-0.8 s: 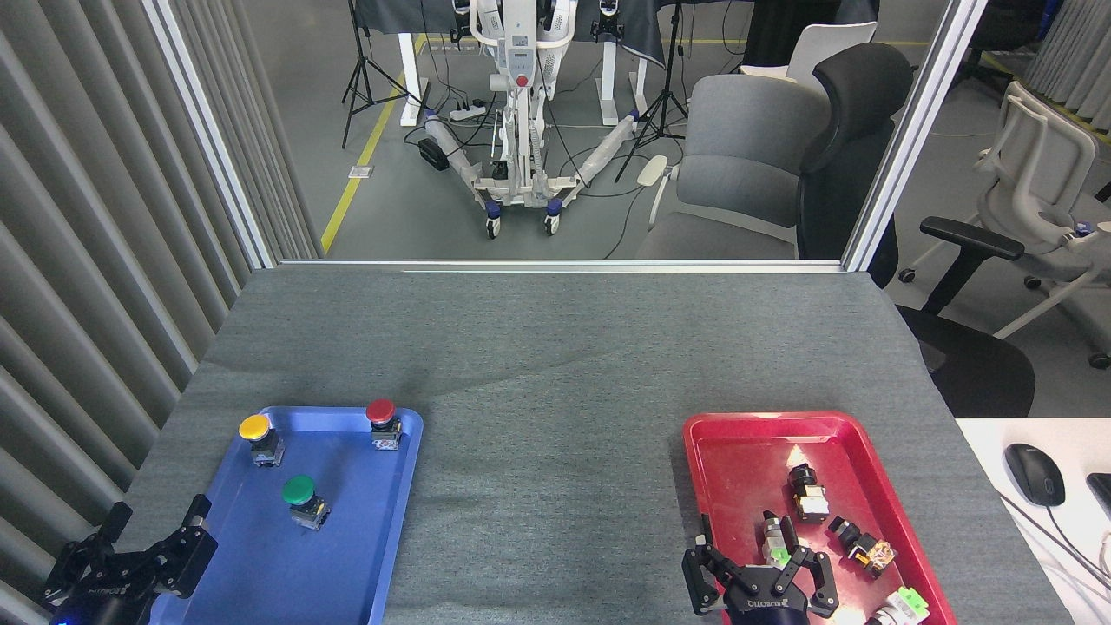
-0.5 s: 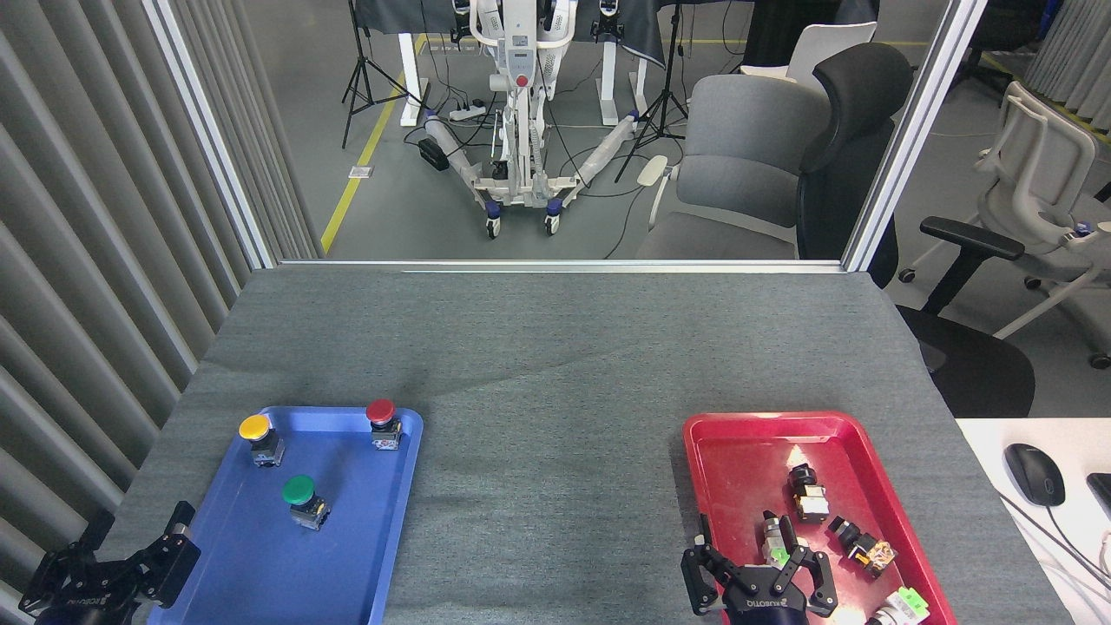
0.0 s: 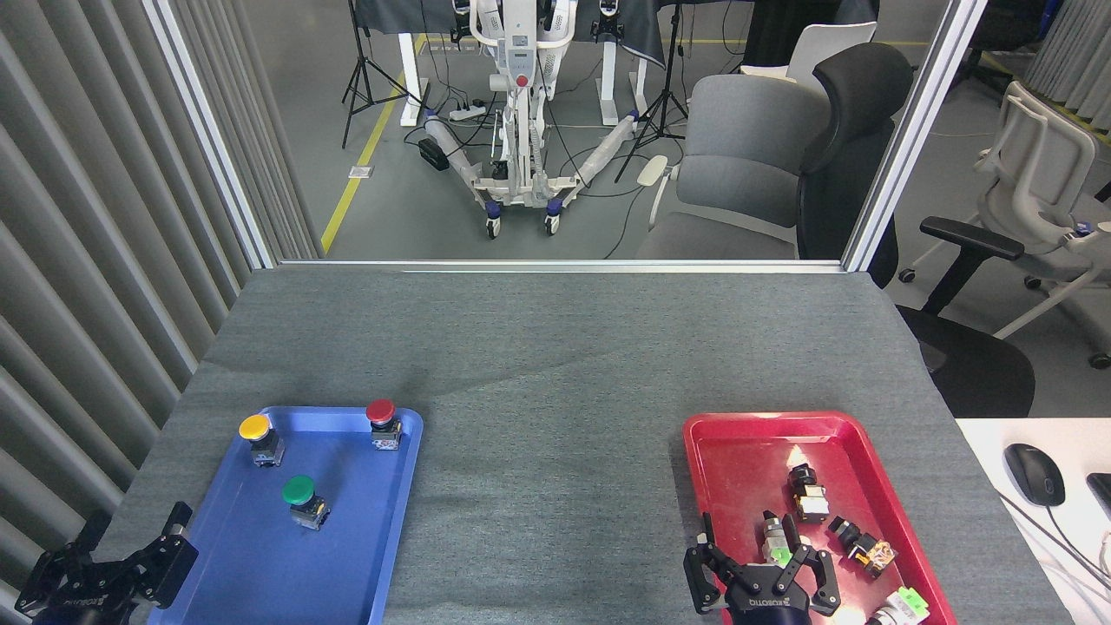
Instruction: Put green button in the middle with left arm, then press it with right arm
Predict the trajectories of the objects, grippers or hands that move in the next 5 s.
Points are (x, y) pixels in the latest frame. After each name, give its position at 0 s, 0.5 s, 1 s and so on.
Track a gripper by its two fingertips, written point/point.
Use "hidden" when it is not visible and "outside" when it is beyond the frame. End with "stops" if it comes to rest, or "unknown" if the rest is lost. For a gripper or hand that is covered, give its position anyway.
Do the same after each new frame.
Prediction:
green push button: (304, 502) (304, 502) (304, 502) (304, 502) (304, 502) (308, 502) (310, 502) (457, 497) (572, 498) (581, 515) (580, 514)
robot's left gripper: (103, 506)/(177, 498) (105, 510)/(179, 502) (105, 510)/(178, 502) (102, 510)/(176, 502) (220, 507)/(286, 516) (288, 490)/(347, 502) (320, 490)/(320, 490) (462, 427)/(462, 427) (580, 498)/(582, 499) (564, 474)/(615, 514) (328, 468)/(397, 483)
robot's right gripper: (784, 518)/(709, 517) (785, 518)/(710, 517) (786, 518)/(711, 517) (786, 518)/(711, 517) (785, 518)/(710, 517) (783, 518)/(708, 517) (783, 518)/(708, 516) (783, 518)/(709, 516) (781, 518)/(706, 516) (769, 511)/(701, 510) (692, 494)/(692, 494)

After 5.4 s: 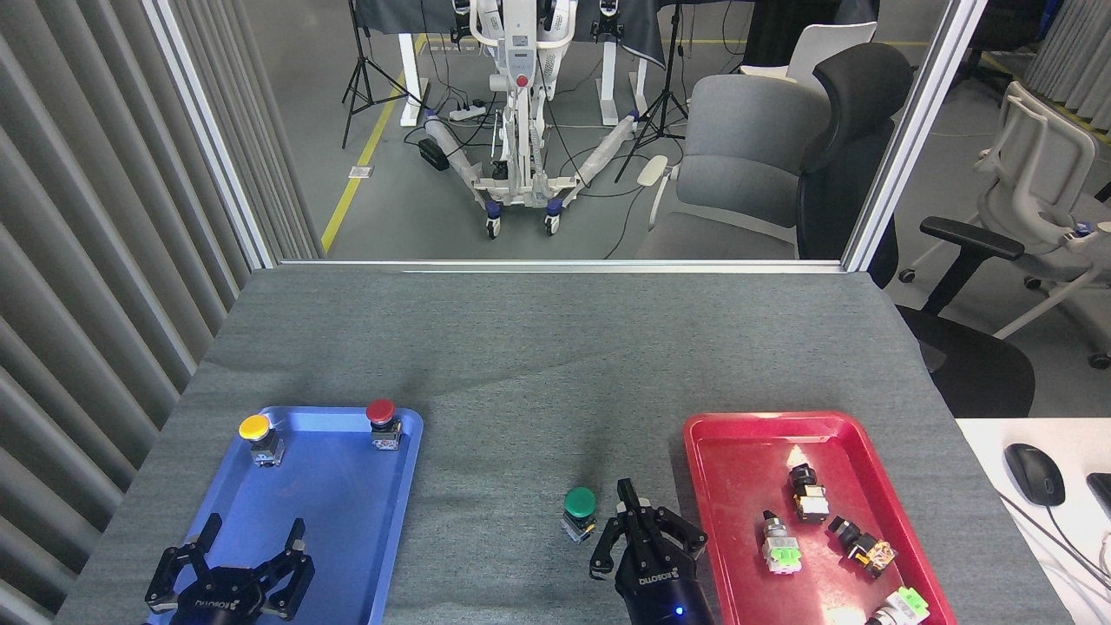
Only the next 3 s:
robot's left gripper: (217, 511)/(294, 514) (212, 512)/(290, 514) (204, 515)/(281, 515) (195, 504)/(270, 508) (189, 477)/(261, 487) (191, 465)/(260, 474) (185, 485)/(250, 493)
robot's right gripper: (624, 483)/(624, 483) (579, 498)/(579, 498) (584, 487)/(584, 487) (687, 473)/(614, 477) (776, 523)/(701, 512) (794, 520)/(717, 513) (791, 503)/(713, 500)

